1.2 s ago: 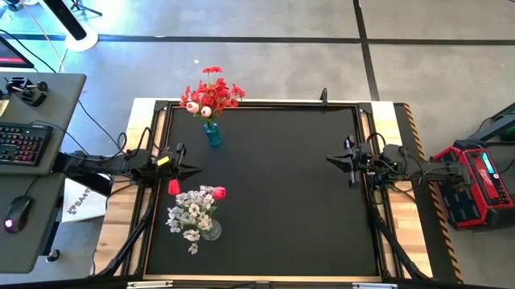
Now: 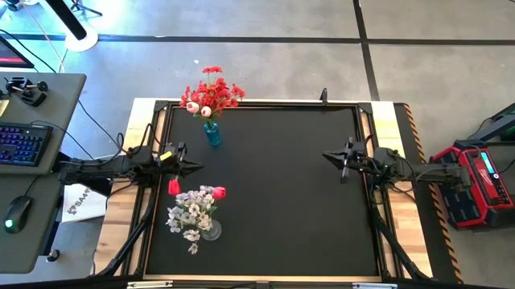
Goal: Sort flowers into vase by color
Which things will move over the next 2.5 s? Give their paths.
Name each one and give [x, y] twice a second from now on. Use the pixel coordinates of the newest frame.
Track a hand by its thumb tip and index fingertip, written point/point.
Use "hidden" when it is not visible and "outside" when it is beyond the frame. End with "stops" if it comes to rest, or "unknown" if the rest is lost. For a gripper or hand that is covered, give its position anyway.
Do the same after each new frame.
human hand: outside outside [0, 206]/[6, 193] [0, 205]/[12, 189] [0, 209]/[13, 196] [0, 211]/[16, 199]

